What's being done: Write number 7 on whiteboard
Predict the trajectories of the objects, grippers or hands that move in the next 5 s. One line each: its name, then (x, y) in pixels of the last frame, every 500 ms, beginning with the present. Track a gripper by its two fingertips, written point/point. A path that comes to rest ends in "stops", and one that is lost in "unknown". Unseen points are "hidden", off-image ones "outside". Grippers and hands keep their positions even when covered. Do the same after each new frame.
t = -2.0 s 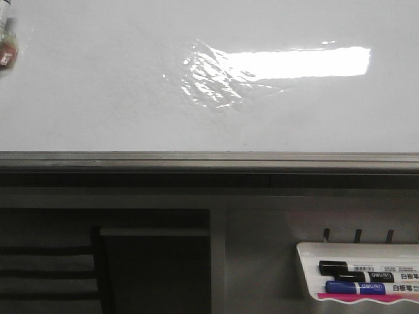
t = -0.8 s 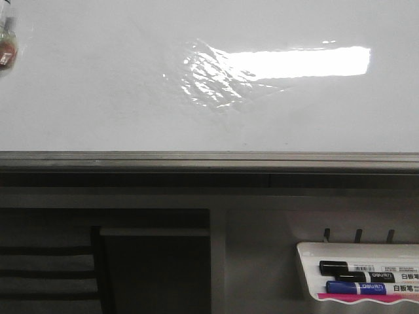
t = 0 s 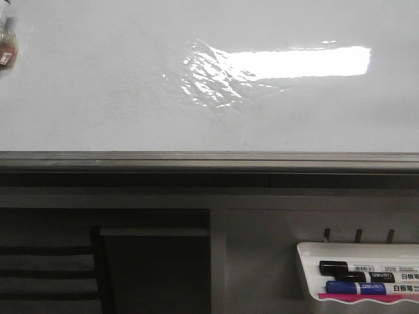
black marker with taped red magnet: (3, 39) (3, 39) (3, 39) (3, 39) (3, 39) (3, 39) (3, 39) (3, 39) (6, 38) (44, 29) (91, 20)
left gripper: outside outside outside outside outside outside (12, 81)/(3, 67) (10, 83)/(6, 54) (2, 76)/(4, 53) (29, 67)/(30, 46) (64, 57)/(63, 37)

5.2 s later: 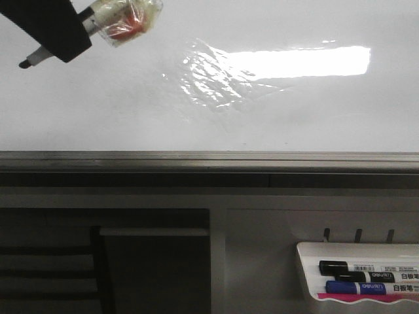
black marker with taped red magnet: (110, 16) (149, 39) (181, 57) (184, 55) (184, 54) (184, 54) (185, 54) (236, 55) (334, 39) (313, 38) (263, 42)
left gripper: (79, 53)/(76, 34) (104, 84)/(105, 56) (125, 108)/(129, 72) (128, 105)/(132, 69) (129, 105)/(133, 68) (129, 104)/(134, 66) (137, 103)/(145, 56) (139, 108)/(153, 63) outside outside outside
right gripper: outside outside (249, 36)/(243, 12) (219, 51)/(226, 24) (220, 46)/(225, 27) (219, 45)/(224, 27) (220, 45)/(225, 27) (267, 44)/(275, 27) (362, 23)/(376, 20) (334, 23)/(351, 24) (276, 29)/(293, 31)

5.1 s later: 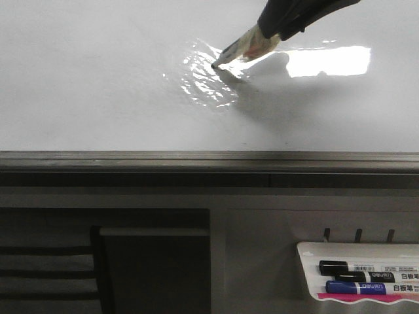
black marker with taped red magnet: (253, 43) (285, 35) (286, 82) (285, 68) (295, 27) (301, 23) (302, 22) (163, 16) (21, 16) (7, 41) (7, 43)
left gripper: outside outside outside outside (183, 73)/(184, 50) (249, 91)/(237, 63) (257, 95)/(242, 64) (137, 77)/(124, 47) (14, 66)/(7, 34) (4, 92)/(11, 50) (10, 93)/(13, 50)
right gripper: (264, 30)/(282, 33) (299, 20)/(316, 23) (298, 66)/(317, 67) (306, 54)/(320, 47) (331, 11)/(336, 1) (339, 7)/(342, 0) (340, 6)/(343, 0) outside outside outside outside

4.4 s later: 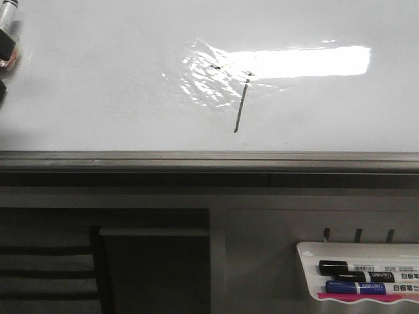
left gripper: (3, 92)/(11, 50) (9, 93)/(13, 50) (15, 94)/(14, 51) outside outside outside outside outside outside outside outside

